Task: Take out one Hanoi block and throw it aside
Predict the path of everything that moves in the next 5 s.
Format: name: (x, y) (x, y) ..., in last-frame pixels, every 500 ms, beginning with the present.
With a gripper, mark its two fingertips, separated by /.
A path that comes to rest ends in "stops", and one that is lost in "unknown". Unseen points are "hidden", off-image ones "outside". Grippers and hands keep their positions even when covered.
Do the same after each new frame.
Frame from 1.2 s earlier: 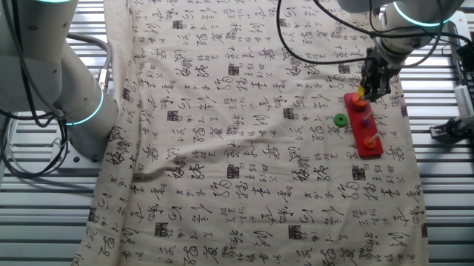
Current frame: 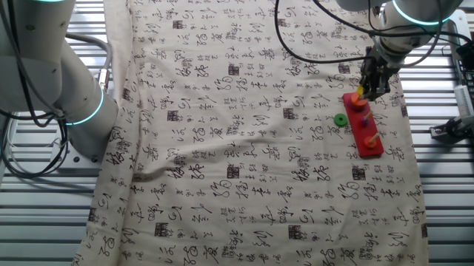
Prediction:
yellow ring block: (363, 90) (363, 90) (362, 89) (362, 88) (361, 87) (355, 89) (348, 91) (342, 93) (337, 94) stops
right gripper: (367, 96)/(363, 85) (367, 96)/(363, 85) (366, 95)/(362, 84) (366, 94)/(362, 83) (365, 93)/(361, 82) (358, 95)/(355, 84) (351, 97)/(348, 86) (344, 99)/(341, 87) (339, 101)/(336, 89) stops

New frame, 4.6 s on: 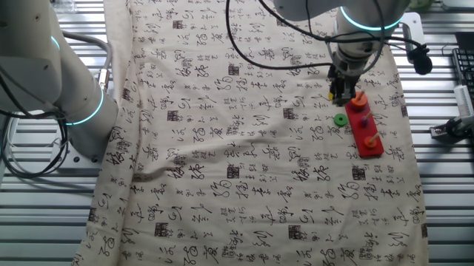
yellow ring block: (335, 96) (334, 96) (334, 96) (334, 96) (334, 96) (334, 96) (334, 96) (332, 97) (328, 98) stops

